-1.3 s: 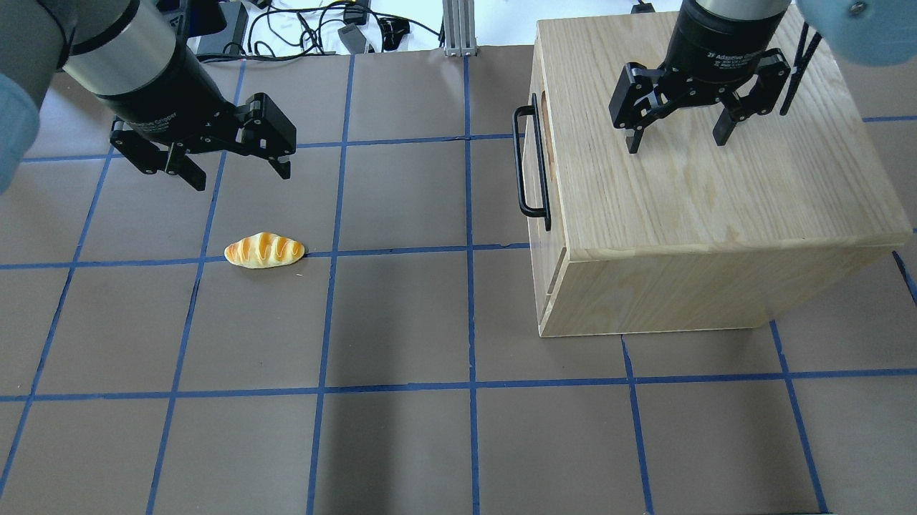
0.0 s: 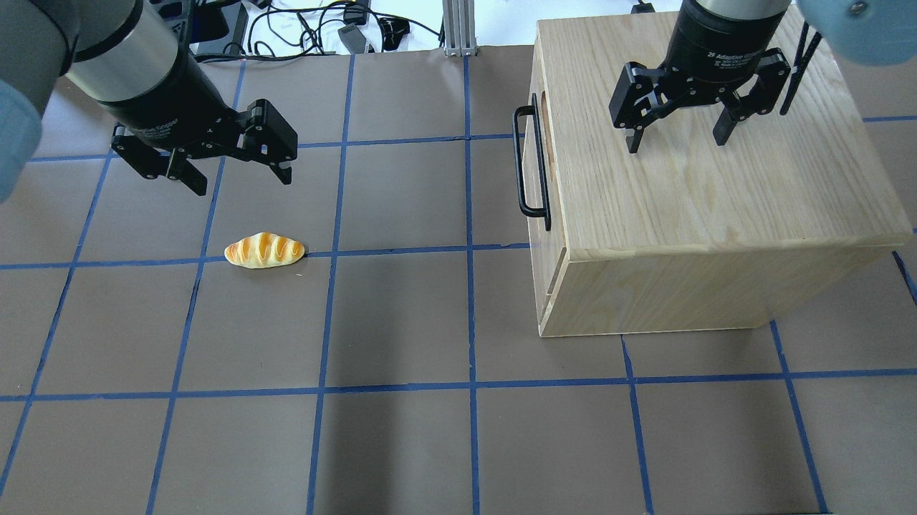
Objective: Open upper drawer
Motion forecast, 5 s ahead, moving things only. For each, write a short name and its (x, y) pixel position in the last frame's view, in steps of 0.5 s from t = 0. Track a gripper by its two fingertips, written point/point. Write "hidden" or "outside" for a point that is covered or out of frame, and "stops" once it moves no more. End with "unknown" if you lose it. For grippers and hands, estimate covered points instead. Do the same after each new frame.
wooden upper drawer with black handle: (651, 166) (651, 166) (651, 166) (651, 166) (639, 167) (600, 168) (538, 171) (482, 174) (457, 175) stops
robot's left gripper: (212, 188)/(289, 178) (295, 180)/(366, 170) (409, 178)/(472, 164) (462, 178)/(522, 162) (465, 184)/(525, 171) (415, 170)/(472, 156) (353, 168)/(407, 154) (304, 168)/(357, 154) (276, 170)/(332, 156) (225, 189)/(297, 180) (199, 194)/(278, 188)

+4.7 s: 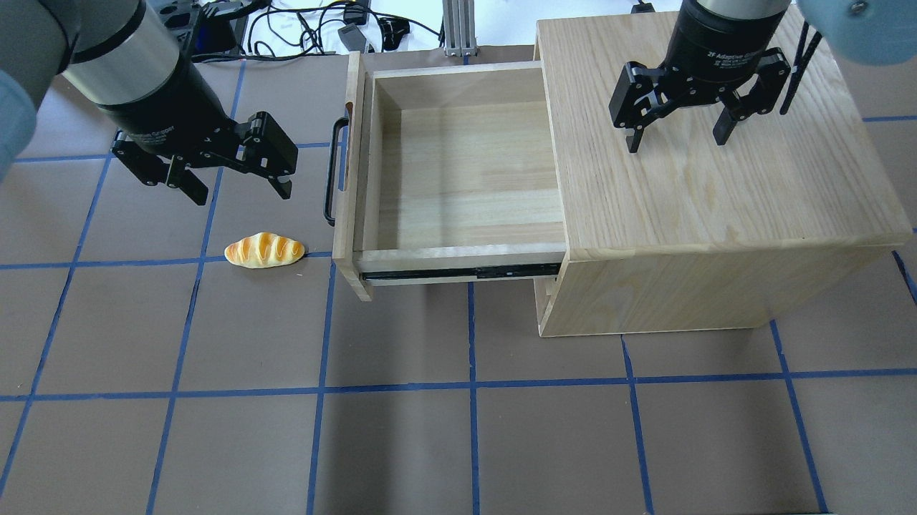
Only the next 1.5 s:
robot's left gripper: (210, 197)/(287, 191) (195, 178)/(273, 172) (196, 143)/(273, 136) (190, 146)/(269, 141)

